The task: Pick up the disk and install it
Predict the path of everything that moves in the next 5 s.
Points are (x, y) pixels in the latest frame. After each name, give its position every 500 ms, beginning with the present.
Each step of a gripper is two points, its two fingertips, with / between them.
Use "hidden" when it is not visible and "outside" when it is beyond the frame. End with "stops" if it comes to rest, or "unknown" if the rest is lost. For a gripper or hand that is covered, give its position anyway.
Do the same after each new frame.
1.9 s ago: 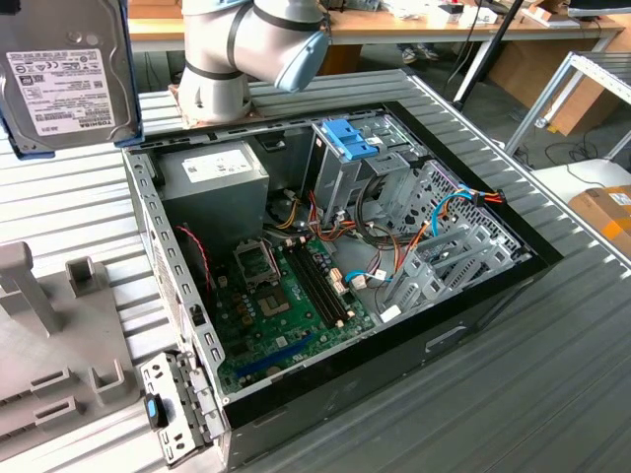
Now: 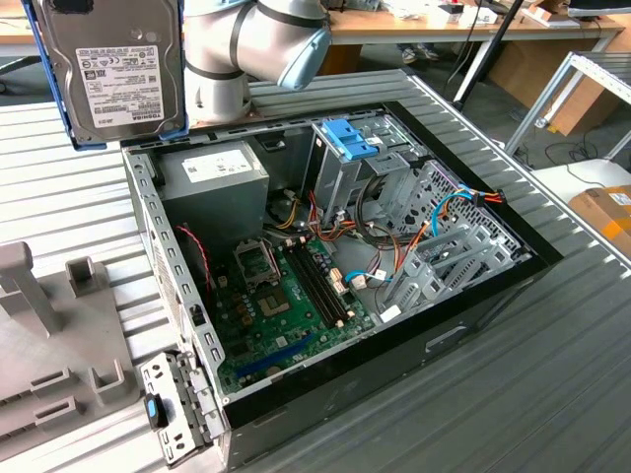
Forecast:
hard disk in blue caddy: (110, 59) (137, 57) (164, 56) (190, 54) (208, 54) (220, 55) (227, 57) (230, 60) (234, 63) (239, 65) (243, 68)
gripper: (68, 1)/(75, 18) (90, 1)/(98, 18) (116, 2)/(125, 19) (157, 2)/(167, 17) (179, 2)/(190, 17) (193, 3)/(204, 19) (197, 5)/(208, 21) (201, 8)/(213, 24) (204, 11)/(216, 26) (205, 11)/(217, 27) (210, 14)/(222, 30)

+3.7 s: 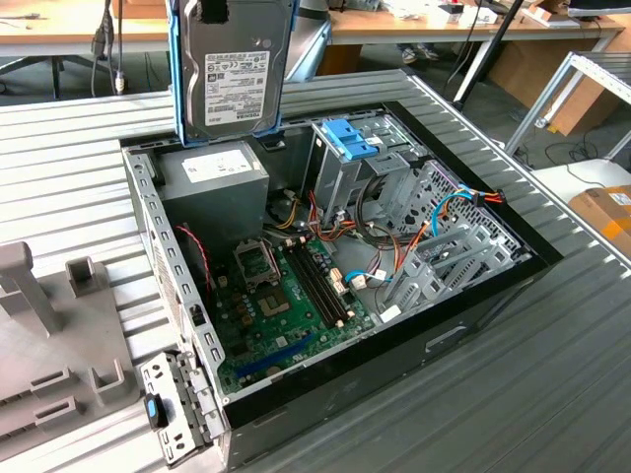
hard disk in blue caddy: (232, 61) (236, 64) (240, 66) (244, 69) (249, 72) (254, 73) (260, 74) (266, 74) (272, 75) (282, 77) (292, 79)
gripper: (203, 9)/(214, 25) (204, 10)/(216, 26) (207, 12)/(219, 28) (211, 15)/(223, 31) (220, 20)/(232, 36) (224, 23)/(237, 39) (225, 23)/(238, 40) (228, 23)/(241, 39) (244, 23)/(258, 39) (256, 27)/(270, 43) (267, 29)/(281, 46)

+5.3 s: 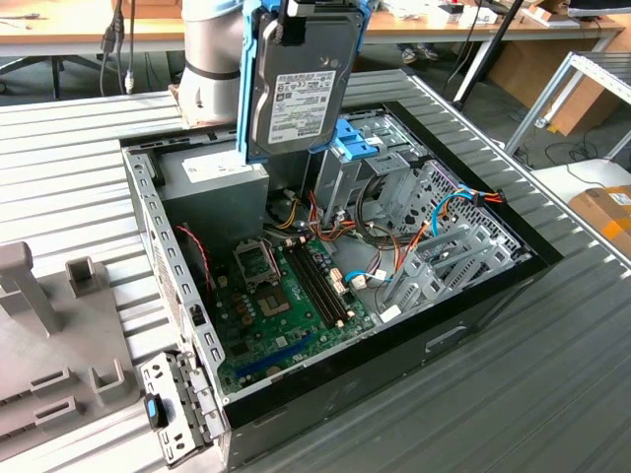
hard disk in blue caddy: (298, 81) (306, 87) (314, 92) (322, 98) (330, 104) (340, 113) (350, 122) (360, 131) (377, 148) (388, 160) (391, 159)
gripper: (276, 29)/(291, 45) (283, 29)/(297, 45) (289, 36)/(304, 52) (297, 45)/(313, 62) (308, 53)/(324, 70) (317, 60)/(334, 78) (330, 70)/(348, 89) (343, 81)/(362, 101) (357, 95)/(377, 115) (372, 108)/(393, 130) (377, 108)/(398, 129)

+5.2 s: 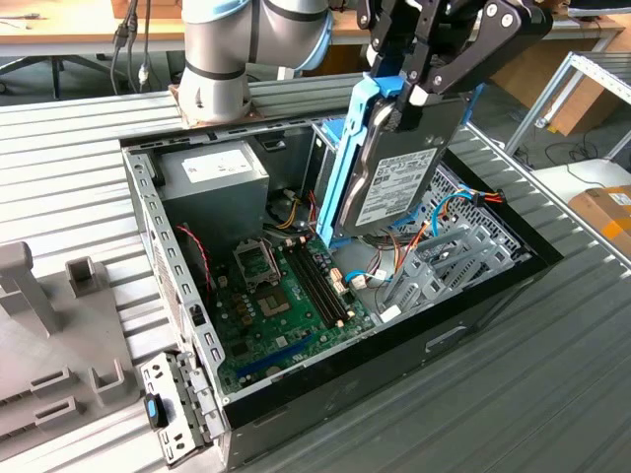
hard disk in blue caddy: (396, 158) (419, 154) (439, 151) (453, 153) (462, 159) (472, 166) (476, 169) (480, 170) (484, 169) (490, 169) (491, 171)
gripper: (384, 106)/(405, 128) (410, 103)/(432, 123) (440, 100)/(462, 119) (452, 105)/(475, 124) (467, 112)/(490, 131) (477, 118)/(500, 137) (483, 123)/(506, 142) (484, 123)/(506, 142) (492, 122)/(515, 140) (497, 123)/(519, 141) (496, 126)/(518, 144)

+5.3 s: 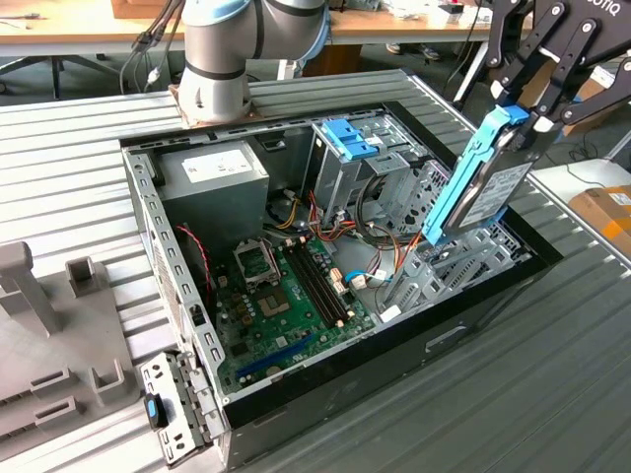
hard disk in blue caddy: (491, 172) (493, 174) (493, 177) (489, 184) (486, 191) (484, 193) (482, 196) (481, 197) (481, 198) (479, 201) (477, 206)
gripper: (497, 127)/(519, 145) (499, 128)/(521, 146) (499, 135)/(520, 153) (494, 144)/(515, 161) (491, 148)/(511, 166) (487, 154)/(507, 172) (486, 155)/(506, 173) (486, 155)/(506, 173) (486, 156)/(506, 173) (484, 158)/(504, 176) (484, 162)/(503, 180)

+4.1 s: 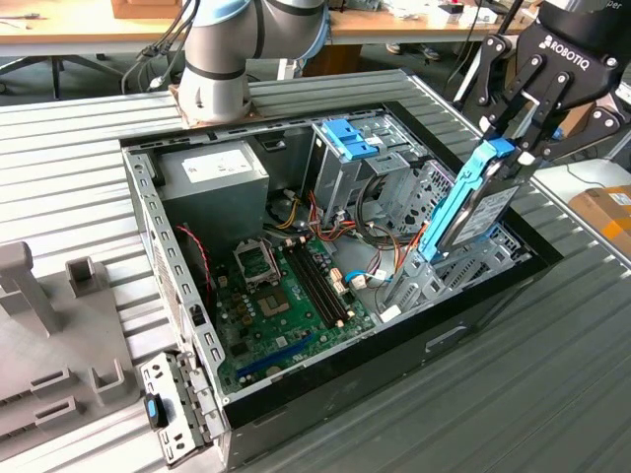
hard disk in blue caddy: (481, 198) (479, 202) (476, 207) (474, 211) (472, 215) (466, 224) (464, 227) (462, 234) (459, 242) (451, 255) (443, 268)
gripper: (485, 156)/(506, 174) (484, 160)/(503, 177) (483, 163)/(502, 181) (480, 169)/(498, 187) (477, 175)/(495, 192) (470, 187)/(487, 205) (469, 190)/(486, 207) (466, 201)/(483, 219) (464, 210)/(481, 228) stops

